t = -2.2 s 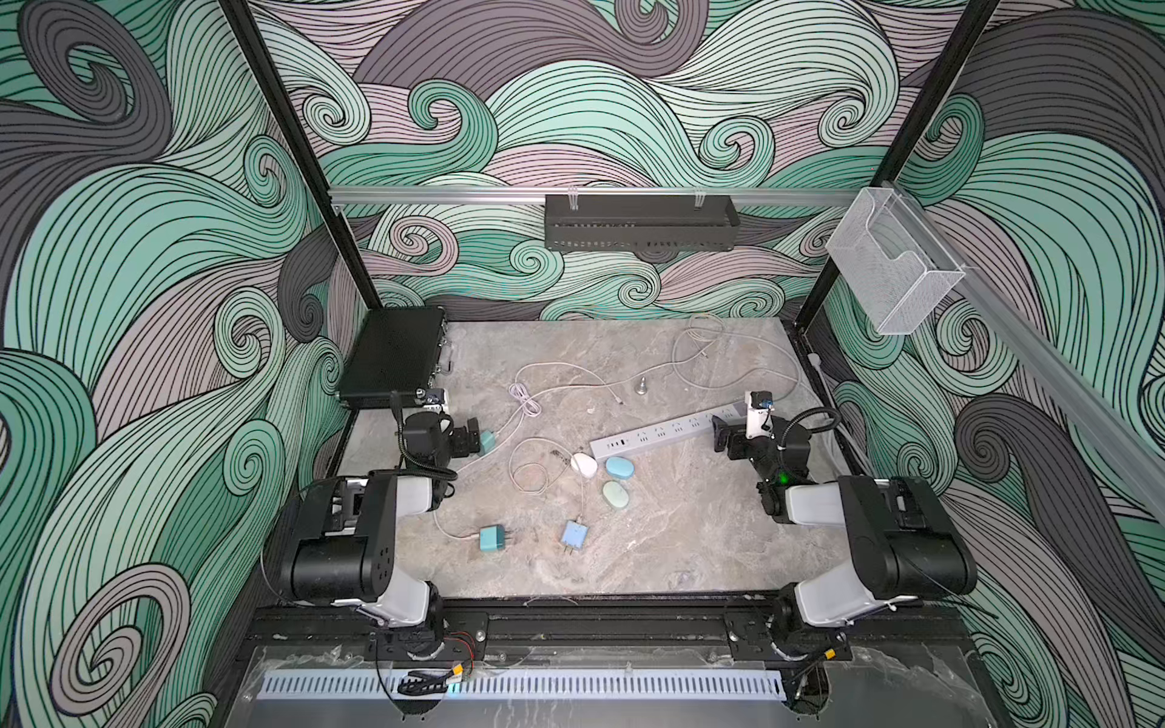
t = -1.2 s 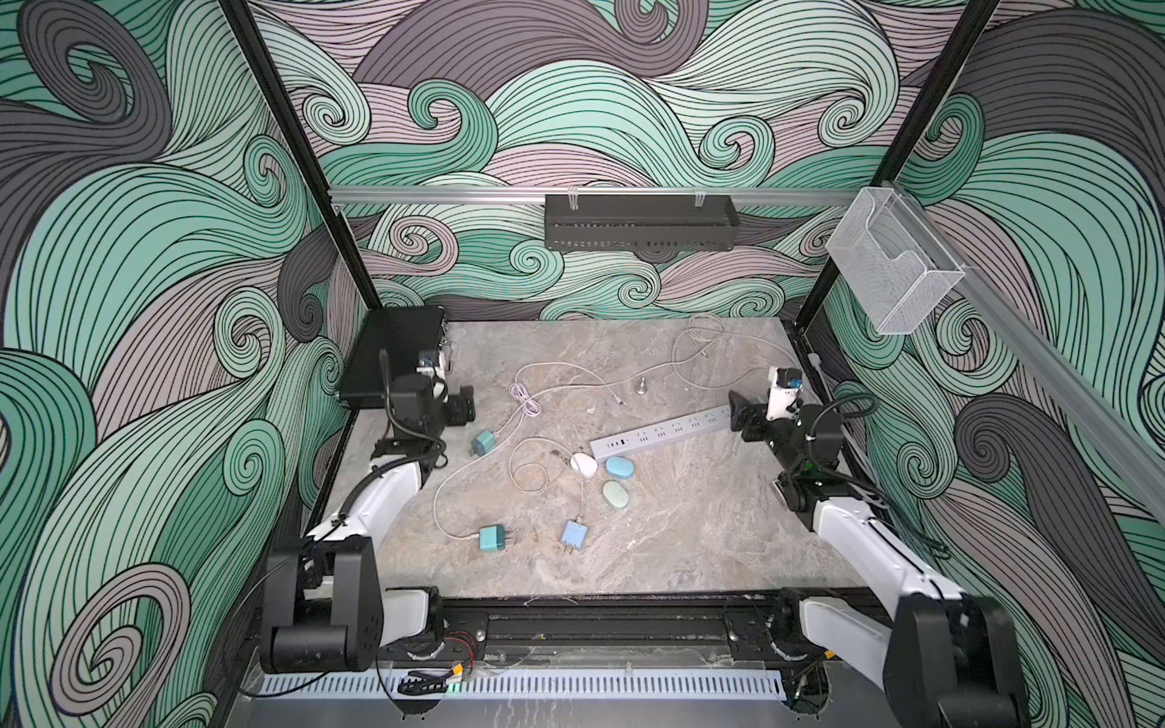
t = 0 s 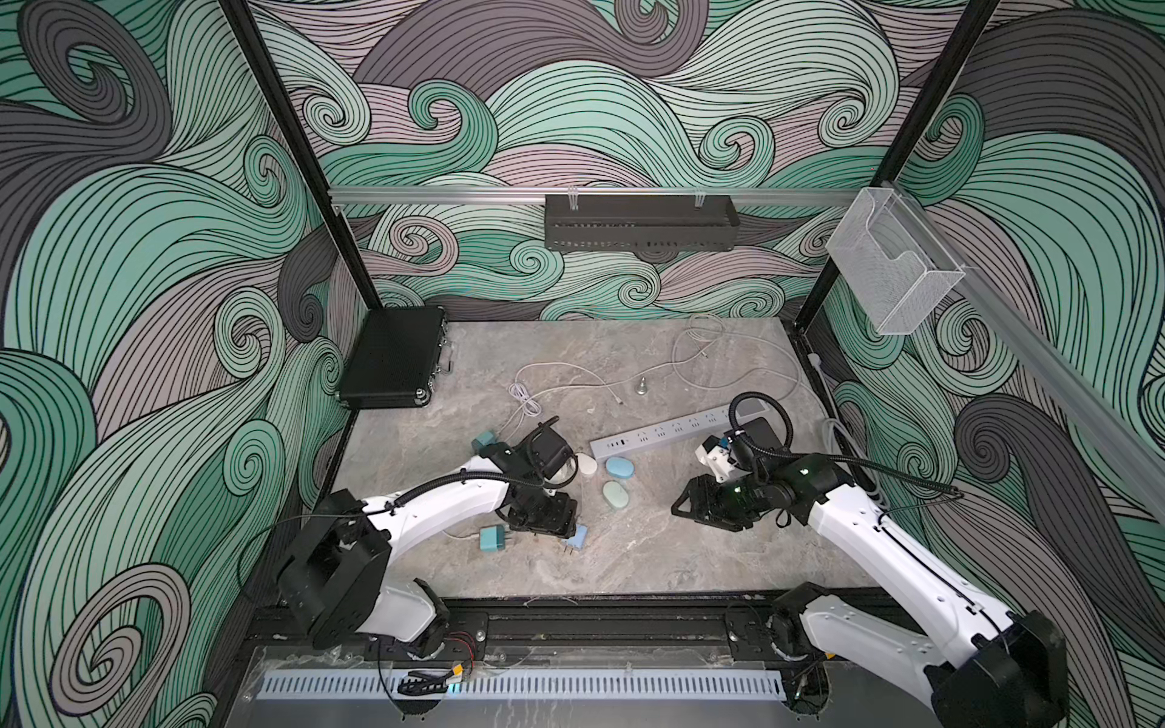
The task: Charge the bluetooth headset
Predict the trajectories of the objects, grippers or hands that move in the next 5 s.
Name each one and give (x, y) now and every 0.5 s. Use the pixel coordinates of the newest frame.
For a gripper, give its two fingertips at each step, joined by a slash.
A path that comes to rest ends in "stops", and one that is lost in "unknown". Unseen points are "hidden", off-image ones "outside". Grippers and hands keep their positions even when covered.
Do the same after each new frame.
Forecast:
light blue charger plug: (575, 533) (574, 534) (572, 535) hidden hidden hidden hidden hidden hidden hidden (645, 419)
robot's left gripper: (540, 528)/(574, 533) (555, 527)/(584, 531) (564, 534)/(583, 538) (575, 492)/(593, 498) (588, 468)/(605, 478) (601, 462)/(616, 474) (606, 462)/(620, 475) (608, 462)/(623, 475) (601, 455)/(625, 477) (571, 466)/(599, 482) (557, 471)/(584, 480)
robot's right gripper: (672, 511)/(693, 518) (670, 508)/(692, 517) (668, 507)/(690, 516) (648, 489)/(664, 497) (627, 455)/(639, 461) (617, 461)/(630, 466) (610, 465)/(622, 468) (608, 467)/(619, 470) (610, 467)/(618, 467) (630, 421)/(636, 414) (646, 426)/(646, 415)

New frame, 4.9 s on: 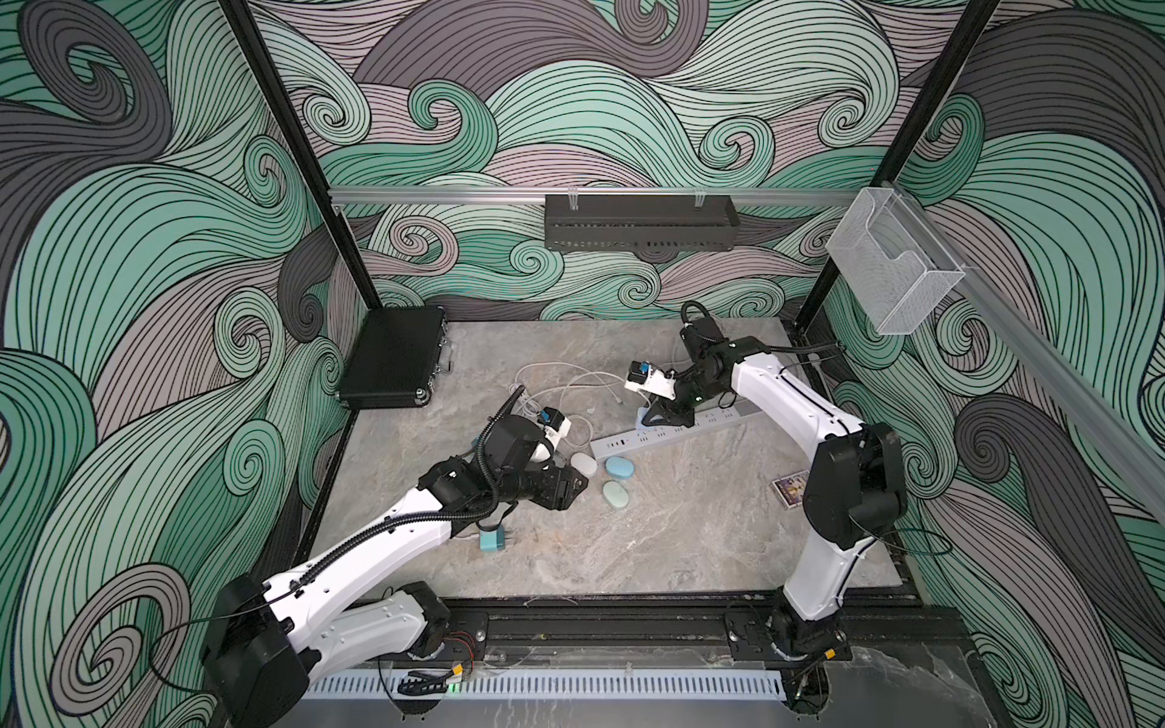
robot's left gripper: (559, 472)/(585, 482) (560, 464)/(586, 472) (561, 468)/(587, 476) (562, 466)/(588, 473) (563, 466)/(589, 474) (561, 467)/(587, 474) (558, 463)/(584, 470) (556, 462)/(581, 468) (553, 458)/(579, 463) (547, 450)/(573, 454) (523, 468)/(552, 466)
robot's right gripper: (644, 423)/(645, 412) (647, 434)/(645, 423) (651, 432)/(647, 421) (648, 437)/(644, 426) (646, 439)/(642, 428) (646, 440)/(641, 430) (647, 441)/(642, 431) (646, 441)/(642, 431) (645, 440)/(640, 428) (647, 446)/(641, 421) (663, 445)/(676, 432)

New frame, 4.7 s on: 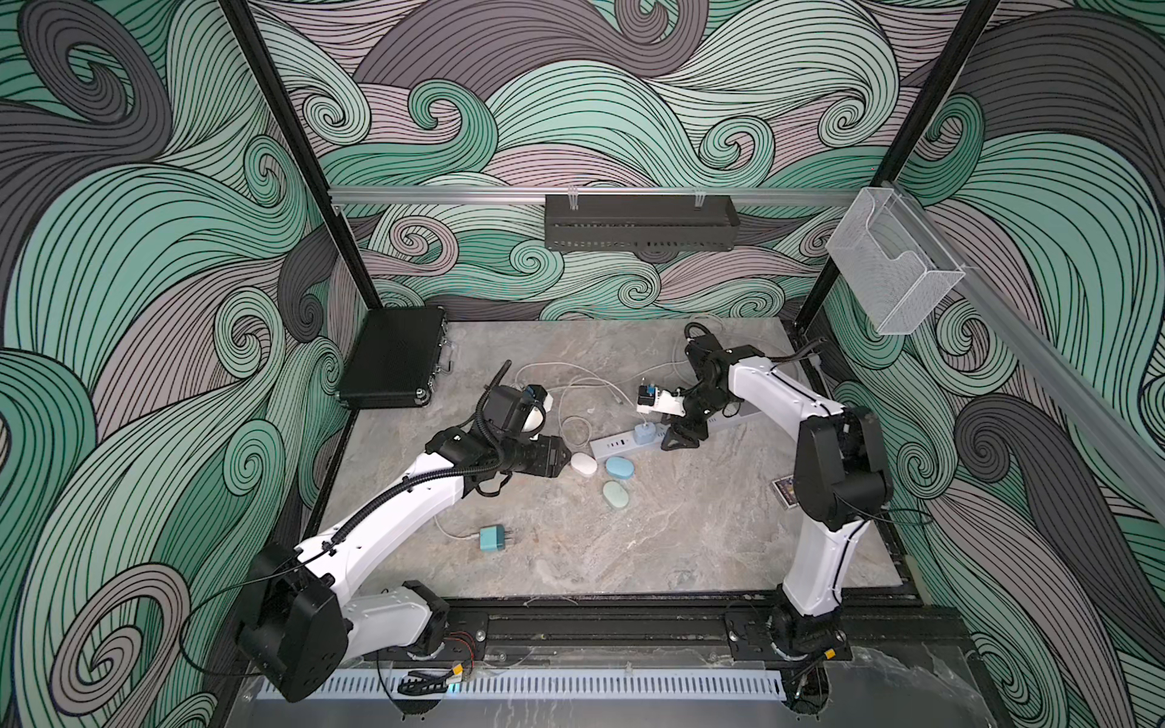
teal charger plug: hidden hidden hidden (484, 442) (484, 442) (481, 442) (490, 429) (515, 411) (542, 399) (560, 400) (573, 408)
robot's left gripper: (542, 453)/(568, 456) (500, 480)/(531, 476) (475, 429)/(504, 431) (468, 424)/(493, 433) (474, 429)/(494, 438) (478, 434)/(492, 440) (486, 430)/(495, 433) (510, 397)/(520, 399) (535, 386)/(544, 391) (555, 394)/(563, 401) (565, 401)/(573, 408)
robot's right gripper: (664, 450)/(663, 425) (661, 439)/(678, 431) (660, 447)/(675, 445) (658, 454)/(672, 452) (659, 454)/(672, 453) (660, 455)/(671, 454) (657, 450)/(672, 452) (627, 419)/(646, 427) (600, 411)/(619, 419) (587, 403)/(605, 408) (586, 400)/(598, 403)

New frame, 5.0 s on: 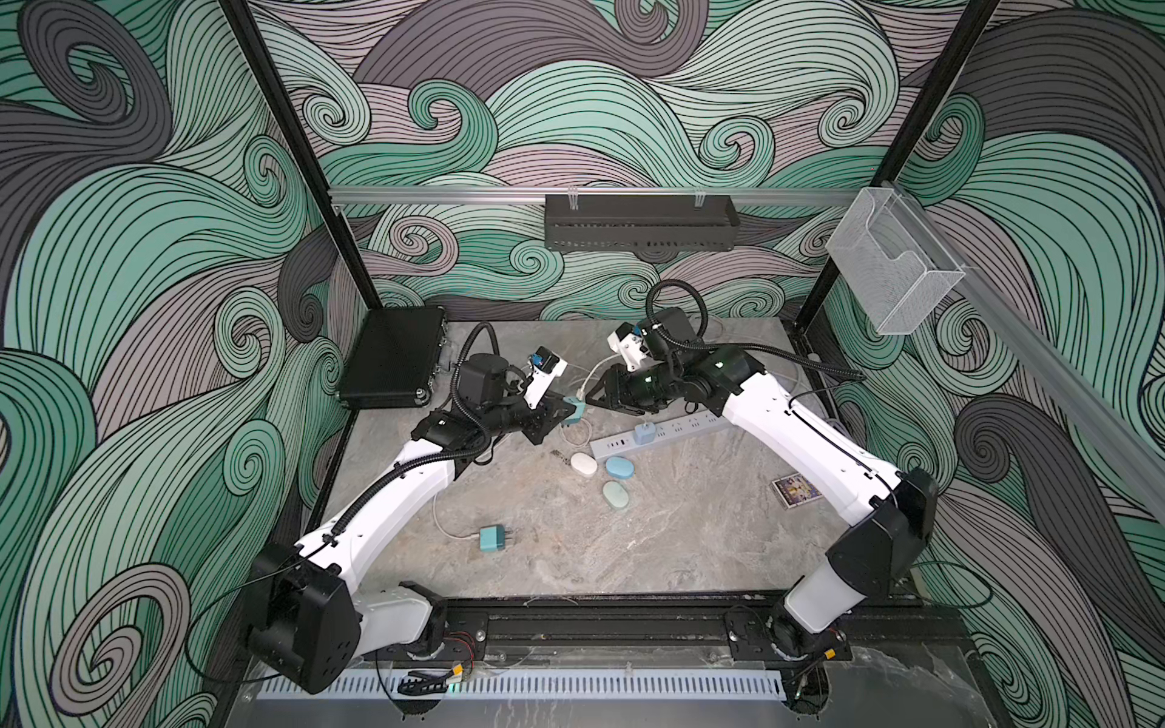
teal charger plug: (573, 408) (578, 409) (582, 409) (582, 409) (612, 392) (649, 387) (673, 404) (679, 413) stops
robot's left gripper: (565, 401)/(573, 408) (570, 401)/(578, 409) (574, 403)/(581, 411) (574, 403)/(582, 411) (571, 388)/(587, 403) (559, 404)/(579, 418) (557, 419)/(577, 429) stops
robot's right gripper: (586, 400)/(598, 403) (587, 397)/(595, 398) (586, 392)/(593, 393) (589, 394)/(592, 395) (596, 387)/(599, 387) (672, 362)/(674, 362) (680, 393)/(682, 393) (686, 403)/(689, 402) (687, 402)/(690, 401) (691, 410)/(693, 410) (691, 412)/(693, 412)

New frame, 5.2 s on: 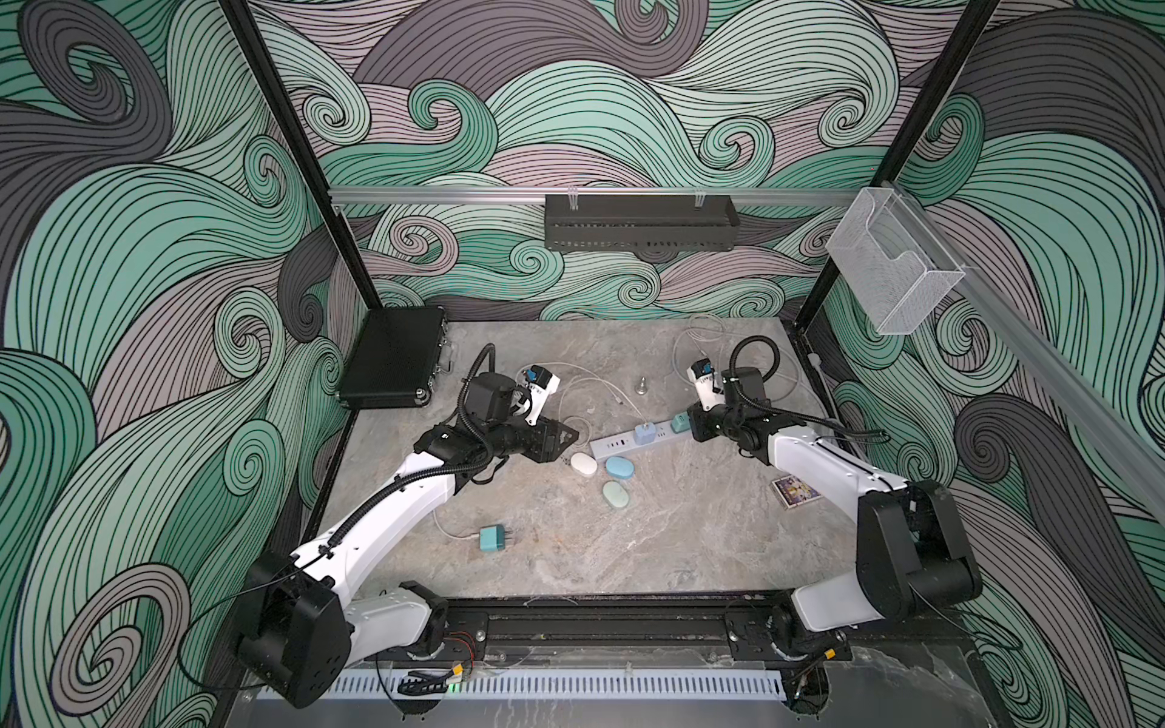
robot's left gripper: (558, 428)/(577, 436) (558, 428)/(578, 437) (559, 429)/(578, 438) (559, 429)/(578, 439) (559, 428)/(578, 438) (561, 426)/(580, 436) (562, 425)/(581, 435) (562, 426)/(581, 436) (561, 427)/(580, 438) (555, 424)/(575, 434) (518, 453)/(546, 456)
robot's right gripper: (690, 413)/(692, 412) (688, 413)/(690, 412) (686, 415)/(688, 414) (688, 417)/(690, 416) (689, 417)/(691, 416) (691, 422)/(693, 420) (690, 420)/(692, 419) (690, 419)/(692, 418) (689, 417)/(691, 416) (684, 434)/(705, 428) (682, 446)/(701, 445)

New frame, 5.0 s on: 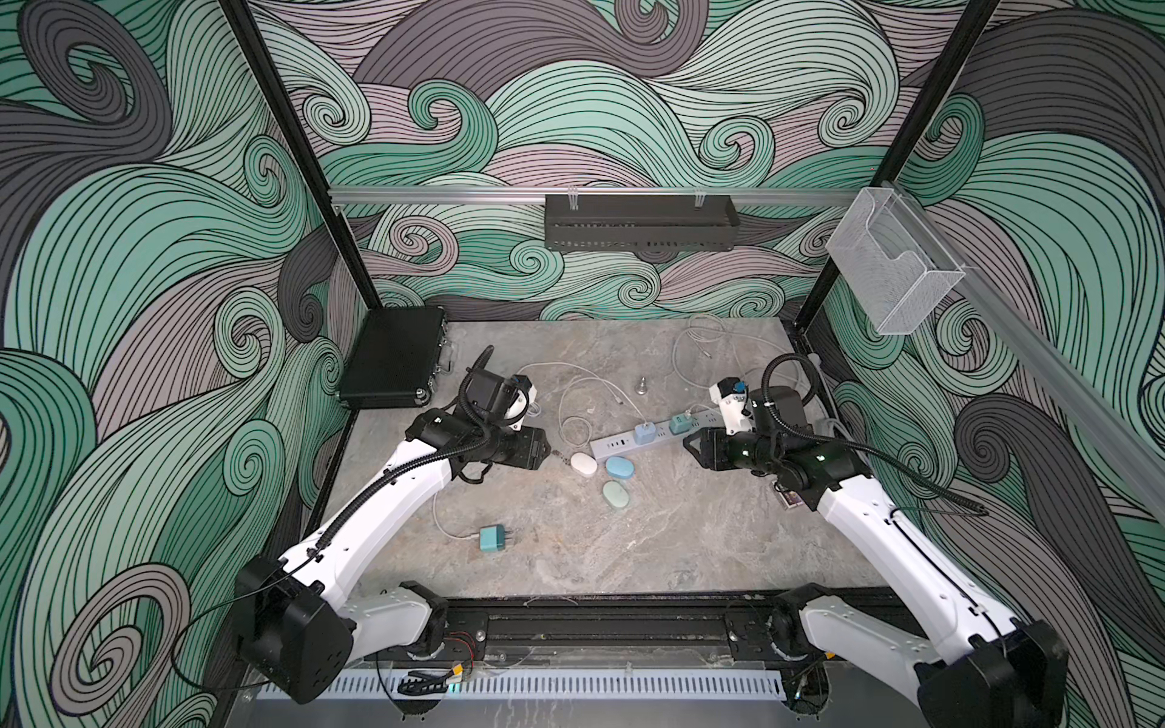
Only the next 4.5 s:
teal charger plug: (492, 537) (492, 537) (492, 537) (492, 537) (492, 539) hidden (579, 433) (601, 424) stops
robot's left gripper: (522, 447)/(549, 451) (474, 537)/(507, 528) (477, 543)/(507, 533) (477, 545)/(504, 534) (482, 545)/(504, 537) (518, 479)/(538, 479) (568, 435)/(584, 448) (594, 427)/(608, 445) (606, 427)/(619, 446) (593, 420)/(612, 439)
robot's right gripper: (683, 443)/(703, 442) (676, 482)/(695, 482) (675, 484)/(694, 484) (672, 484)/(690, 486) (669, 481)/(687, 483) (649, 468)/(666, 475) (622, 440)/(636, 448) (612, 435)/(626, 443) (611, 436)/(620, 440) (614, 429)/(622, 431)

